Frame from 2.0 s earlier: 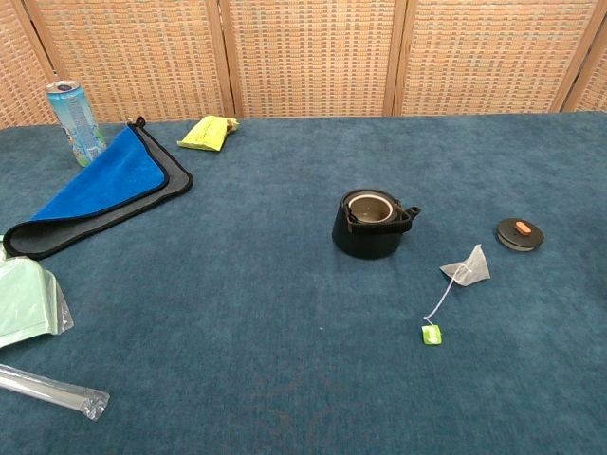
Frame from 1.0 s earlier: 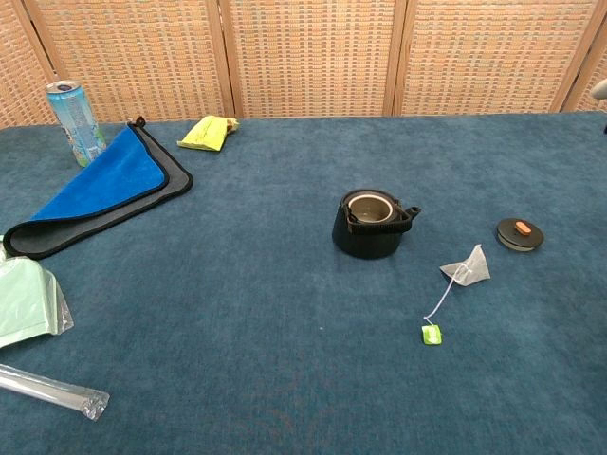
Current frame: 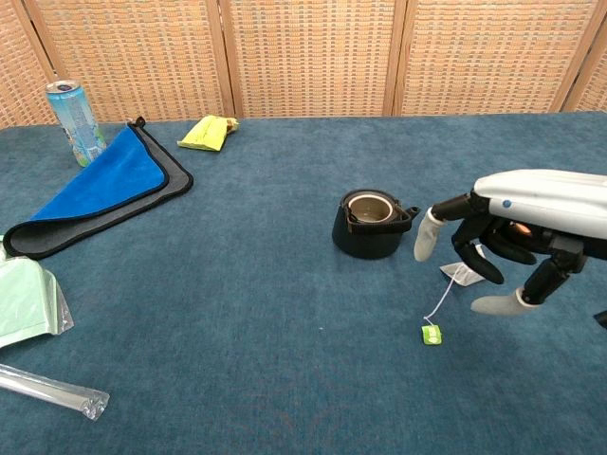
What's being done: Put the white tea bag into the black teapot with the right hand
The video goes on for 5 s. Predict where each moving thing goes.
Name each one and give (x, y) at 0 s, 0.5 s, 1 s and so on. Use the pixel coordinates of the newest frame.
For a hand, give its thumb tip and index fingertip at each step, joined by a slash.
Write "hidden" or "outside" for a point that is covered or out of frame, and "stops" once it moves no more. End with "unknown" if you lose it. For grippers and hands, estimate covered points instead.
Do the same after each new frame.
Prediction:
right robot hand: (473, 306)/(420, 259) (461, 334)/(428, 302) (447, 334)/(421, 309) (442, 332)/(422, 314) (447, 340)/(429, 322) (450, 346)/(433, 331) (447, 351)/(431, 337) (444, 354)/(431, 340) (441, 352)/(434, 344) (441, 351)/(439, 346) (444, 318)/(441, 313)

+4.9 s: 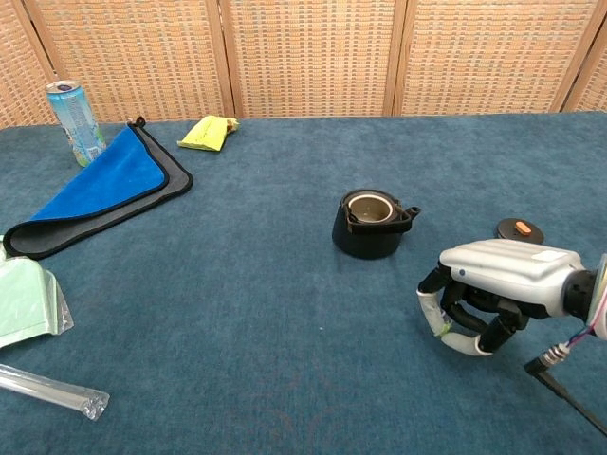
white tea bag with string and green tag: (468, 269) (468, 268) (450, 262) (419, 238) (427, 201) (403, 176) (409, 182) (396, 191) (380, 197) (377, 199) (373, 203)
right robot hand: (443, 337)/(440, 333) (450, 240)/(447, 235) (455, 166)/(452, 161) (455, 123)/(451, 118) (446, 83)/(442, 78) (439, 44)/(435, 39) (422, 47)/(418, 43) (405, 73)/(401, 68) (388, 96)/(386, 91) (366, 101)/(364, 96) (359, 114)/(351, 107)

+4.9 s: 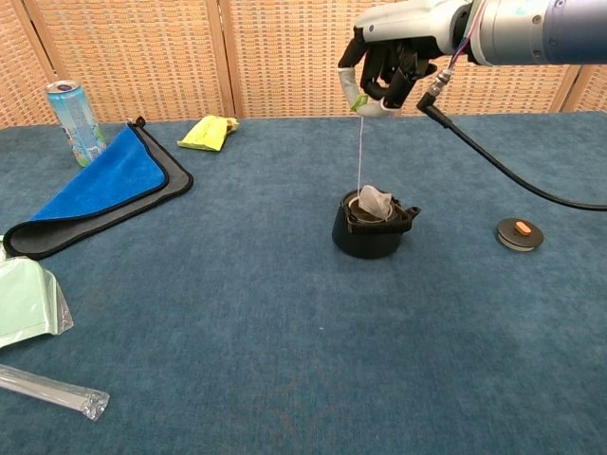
white tea bag with string and green tag: (375, 202) (369, 207) (369, 207) (369, 207) (369, 207) (370, 207) (375, 210) (372, 216) stops
right robot hand: (358, 111)/(355, 105) (362, 129)/(336, 116) (370, 141)/(335, 127) (388, 145)/(362, 168) (385, 160)/(361, 188) (381, 173)/(360, 201) (387, 186)/(369, 213) (383, 179)/(364, 206) (387, 160)/(365, 185) (429, 93)/(394, 116) (518, 39)/(485, 46)

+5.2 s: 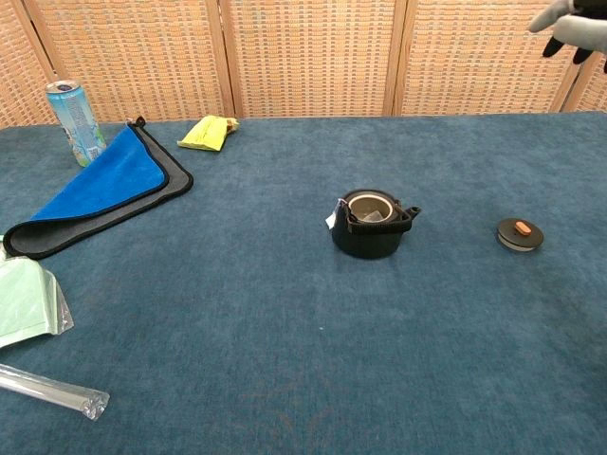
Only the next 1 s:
robot's right hand: (567, 41) outside outside

